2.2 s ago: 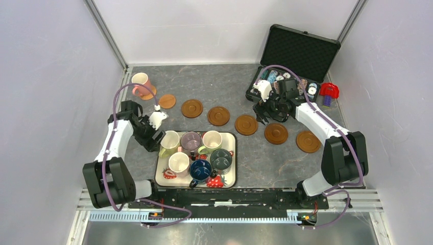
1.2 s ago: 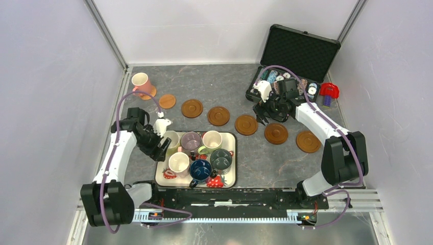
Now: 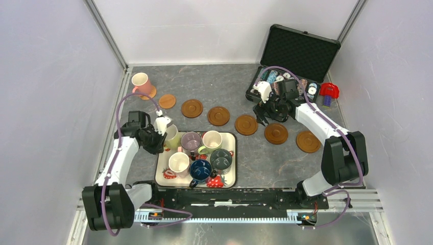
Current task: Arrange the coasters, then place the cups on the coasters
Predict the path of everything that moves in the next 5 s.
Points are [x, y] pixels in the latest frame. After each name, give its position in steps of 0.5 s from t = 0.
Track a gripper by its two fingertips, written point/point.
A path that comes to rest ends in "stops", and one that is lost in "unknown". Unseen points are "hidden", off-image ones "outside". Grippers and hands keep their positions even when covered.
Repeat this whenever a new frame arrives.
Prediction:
tall yellow-green mug: [170, 137] [167, 126] [161, 95] [162, 89] [163, 92] stops
robot's left gripper: [160, 149]/[163, 150] [156, 137]/[159, 138] [150, 102]/[153, 103] [153, 99]/[156, 101] [156, 104]/[158, 105] stops

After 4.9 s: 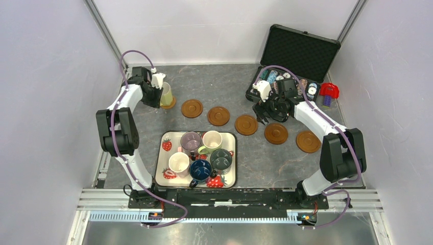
robot's left gripper: [157, 106]/[159, 107] [156, 108]/[162, 110] [149, 107]/[164, 112] [139, 93]/[156, 98] [148, 110]/[161, 120] [164, 140]/[171, 152] [171, 138]/[176, 152] [171, 147]/[172, 163] [171, 151]/[166, 168] [178, 152]/[168, 168] [179, 156]/[169, 169]

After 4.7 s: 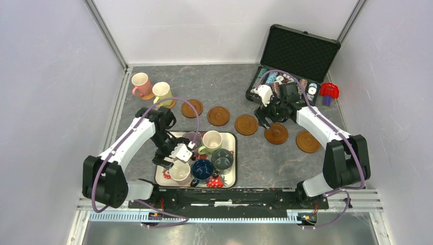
pale pink mug: [181, 172] [181, 173] [184, 172] [184, 171] [183, 162] [185, 141] [192, 89] [187, 102] [189, 96] [190, 96] [191, 99]
robot's left gripper: [179, 154]/[169, 169] [177, 160]/[169, 170] [174, 165]/[171, 171] [174, 167]/[173, 170] [168, 169]/[167, 173] [174, 140]/[173, 144] [183, 93]/[185, 95] [180, 108]/[183, 109] [183, 104]/[186, 104] stops

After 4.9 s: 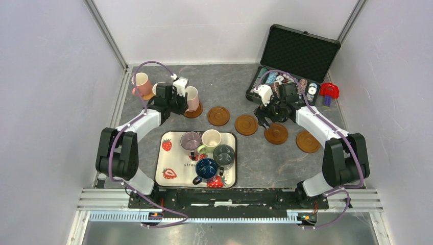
mauve mug: [191, 143] [191, 143] [191, 143] [191, 143] [191, 143] [191, 143] [191, 143] [191, 143] [191, 143] [185, 148] [180, 153]
robot's left gripper: [186, 105]/[188, 106] [186, 107]/[188, 107] [185, 108]/[188, 108] [182, 108]/[190, 110] [169, 107]/[185, 112] [173, 124]/[186, 135] [184, 143]/[188, 156] [192, 120]/[198, 127] [197, 121]/[202, 127] [193, 134]/[198, 139] [185, 141]/[192, 152]

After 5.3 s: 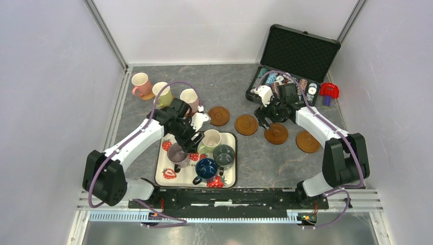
short light green mug: [210, 141] [211, 140] [209, 136] [210, 124] [214, 108] [215, 109] stops
robot's left gripper: [189, 141]/[196, 152] [196, 142]/[203, 150] [199, 147]/[202, 149] [198, 137]/[200, 139] [205, 119]/[207, 121] [209, 118]/[211, 120] [210, 120]/[212, 121] [211, 120]/[213, 121] [211, 120]/[214, 122] [204, 118]/[218, 124] [192, 115]/[208, 122]

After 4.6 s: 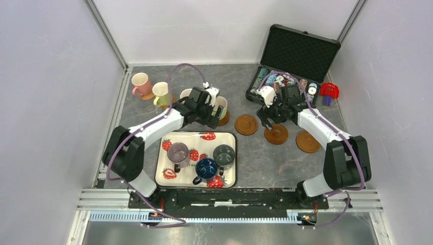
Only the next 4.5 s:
mauve mug: [178, 154] [178, 154] [178, 154] [178, 154] [179, 154] [190, 146] [192, 144] [194, 143] [195, 137] [198, 114]
robot's left gripper: [203, 117]/[218, 124] [189, 116]/[204, 123] [175, 122]/[188, 130] [160, 147]/[171, 158] [163, 161]/[168, 169] [175, 143]/[178, 149] [169, 139]/[176, 149] [175, 146]/[183, 156] [183, 149]/[184, 151] [186, 123]/[188, 125]
robot's right gripper: [263, 124]/[274, 111] [257, 129]/[267, 115] [250, 155]/[255, 139] [250, 153]/[254, 137] [250, 151]/[255, 134] [252, 150]/[257, 133] [254, 148]/[260, 131] [259, 137]/[268, 122] [263, 129]/[273, 114] [266, 125]/[279, 111]

